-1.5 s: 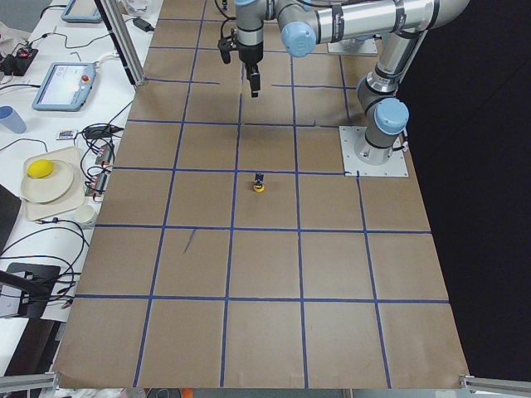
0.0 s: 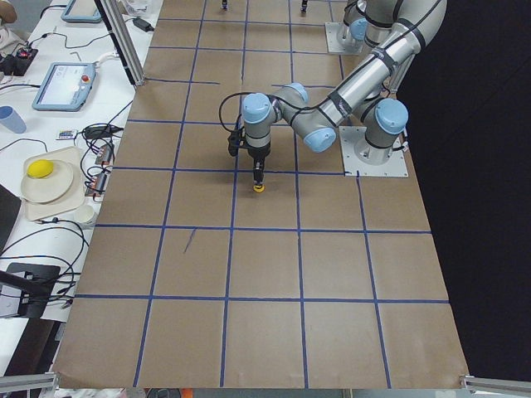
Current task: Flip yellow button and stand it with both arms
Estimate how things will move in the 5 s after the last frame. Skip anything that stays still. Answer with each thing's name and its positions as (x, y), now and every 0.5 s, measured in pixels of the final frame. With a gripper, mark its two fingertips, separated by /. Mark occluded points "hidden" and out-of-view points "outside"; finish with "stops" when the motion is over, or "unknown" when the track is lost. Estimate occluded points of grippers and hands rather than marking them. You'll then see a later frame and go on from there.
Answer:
yellow push button with black body: (259, 183) (259, 183) (259, 183) (258, 180) (255, 172) (253, 151) (252, 96) (250, 41) hidden hidden hidden
robot's left gripper: (260, 181)/(262, 161) (260, 184)/(262, 165) (262, 182)/(262, 171) (261, 182)/(262, 172) (260, 179)/(261, 170) (255, 151)/(255, 142) (250, 96)/(250, 86) (252, 49)/(253, 40) (256, 13)/(259, 5) (258, 6)/outside (258, 7)/outside

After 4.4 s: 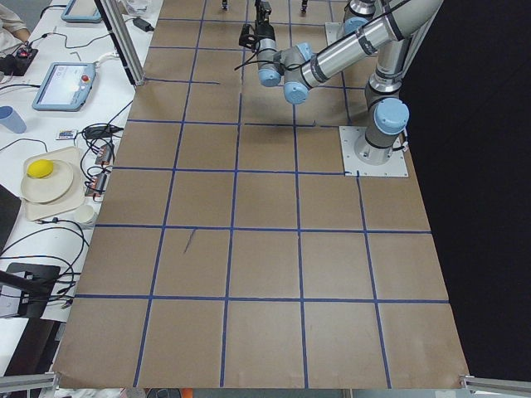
robot's left gripper: (258, 6)/outside (258, 7)/outside (258, 7)/outside (258, 8)/outside (258, 7)/outside (258, 11)/outside (259, 14)/outside (252, 24)/outside (237, 41)/(232, 17) (243, 52)/(240, 32) (243, 57)/(243, 39)

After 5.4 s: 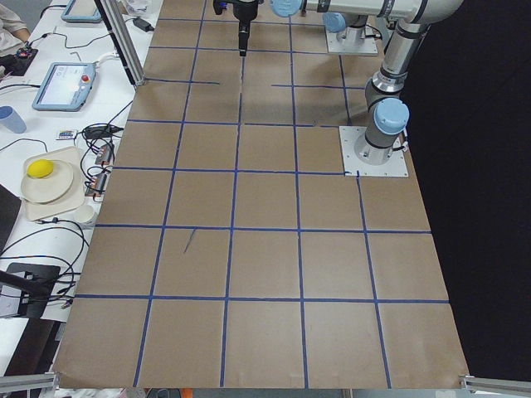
robot's right gripper: outside outside outside (264, 0)/outside (267, 0)/outside outside outside outside outside outside outside

